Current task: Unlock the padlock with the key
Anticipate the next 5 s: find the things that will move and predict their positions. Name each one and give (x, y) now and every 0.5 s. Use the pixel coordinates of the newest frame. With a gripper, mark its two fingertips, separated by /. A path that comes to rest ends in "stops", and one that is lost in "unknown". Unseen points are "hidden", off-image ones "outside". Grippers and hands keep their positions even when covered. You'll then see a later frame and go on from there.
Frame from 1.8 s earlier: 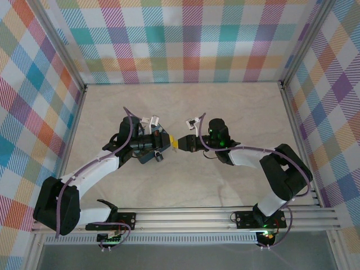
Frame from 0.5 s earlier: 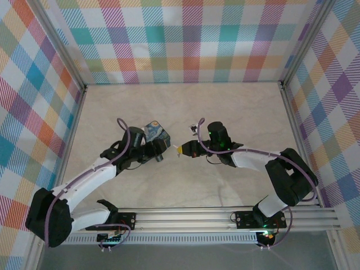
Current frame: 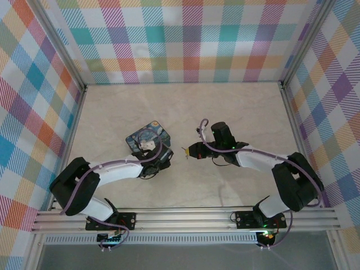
small silver keys on a ring: (186, 151) (187, 154) (187, 156) (180, 152) (172, 149) (169, 147) (167, 147) stops
small metal padlock: (159, 157) hidden hidden hidden (157, 141) (156, 142) (156, 142) (155, 142) stops
robot's left gripper: (151, 165)/(164, 160) (155, 158)/(162, 155) (155, 155)/(161, 153) (157, 145)/(161, 141) (160, 142)/(162, 137) (160, 143)/(162, 137) (159, 143)/(161, 138) stops
robot's right gripper: (187, 152)/(187, 152) (188, 153)/(188, 153) (188, 156)/(188, 156) (179, 156)/(179, 156) (172, 148)/(172, 148) (170, 146)/(170, 146) (168, 146)/(168, 146) (167, 147)/(167, 147) (167, 147)/(167, 147) (167, 147)/(167, 147) (165, 145)/(165, 145)

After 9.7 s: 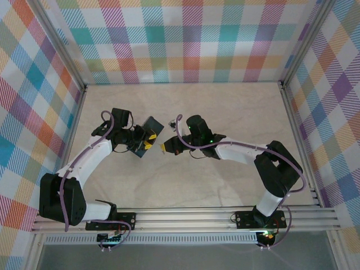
small silver keys on a ring: (161, 147) (160, 146) (159, 145) (159, 145) (158, 147) (158, 147) (159, 147) (158, 145) (157, 144) stops
robot's right gripper: (162, 147)/(162, 147) (160, 146)/(161, 146) (159, 145)/(159, 145) (159, 145)/(159, 145) (158, 146)/(158, 146) (160, 147)/(160, 147) (159, 147)/(159, 147) (158, 145)/(159, 145) (158, 145)/(158, 145) (157, 144)/(157, 144) (154, 141)/(154, 141)

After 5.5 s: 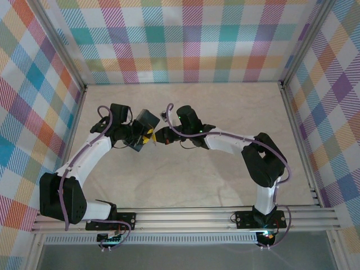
small metal padlock: (146, 135) (141, 136) (141, 136) (141, 136) (141, 136) (141, 136) (140, 136) (139, 137) (140, 136) stops
blue painted tin box: (141, 130) (136, 131) (134, 132) (134, 132) (134, 132) (134, 132) (133, 132) (132, 134) (133, 133) stops
robot's left gripper: (151, 137)/(153, 132) (144, 137)/(146, 132) (143, 137)/(145, 132) (143, 138)/(146, 133) (143, 138)/(146, 132) (143, 138)/(145, 132) (143, 138)/(145, 132) (142, 138)/(144, 133) (142, 140)/(144, 135) (142, 138)/(145, 132) (143, 138)/(146, 132)
robot's right gripper: (152, 138)/(152, 138) (149, 137)/(152, 136) (154, 137)/(155, 137) (149, 137)/(150, 137) (150, 138)/(151, 138) (149, 137)/(150, 137) (149, 138)/(149, 138) (146, 138)/(147, 138) (161, 137)/(164, 133) (153, 139)/(154, 134) (151, 138)/(152, 133)

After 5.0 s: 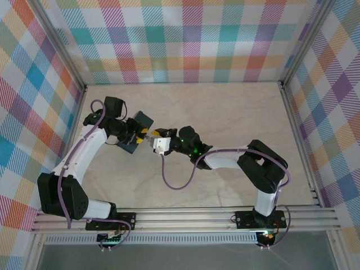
small silver keys on a ring: (148, 138) (147, 140) (147, 140) (147, 139) (148, 141) (150, 143) (152, 144) (153, 145) (155, 144) (156, 140) (156, 136)
small metal padlock: (141, 135) (141, 135) (141, 135) (140, 135) (142, 138) (143, 139) (144, 139) (144, 138) (146, 136) (149, 133) (149, 129)
blue painted tin box: (135, 132) (135, 131) (135, 131) (134, 133) (137, 136) (142, 140) (145, 142) (146, 143) (148, 141) (151, 138) (150, 136)
robot's left gripper: (143, 138)/(146, 132) (143, 137)/(146, 132) (143, 137)/(146, 132) (142, 138)/(145, 132) (144, 140)/(147, 135) (146, 141)/(149, 136) (146, 141)/(149, 136) (140, 142)/(146, 134) (123, 138)/(132, 129) (126, 129)/(135, 122) (134, 122)/(143, 115)
robot's right gripper: (151, 138)/(152, 133) (147, 139)/(147, 135) (147, 138)/(147, 136) (146, 139)/(146, 138) (151, 145)/(154, 141) (150, 142)/(154, 140) (146, 140)/(150, 138) (148, 139)/(149, 139) (153, 136)/(153, 136) (151, 135)/(152, 135) (152, 129)/(153, 129)

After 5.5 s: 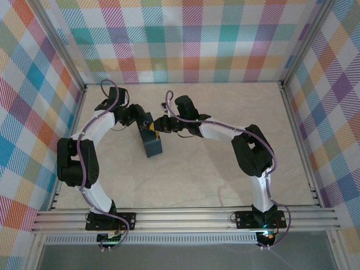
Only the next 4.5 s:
robot's right gripper: (152, 127)/(153, 127) (154, 124)/(154, 124) (149, 125)/(150, 125) (151, 125)/(151, 125) (151, 124)/(151, 124) (149, 124)/(149, 124) (148, 124)/(151, 126) (155, 124)/(160, 122) (139, 136)/(142, 128) (143, 129)/(146, 122)

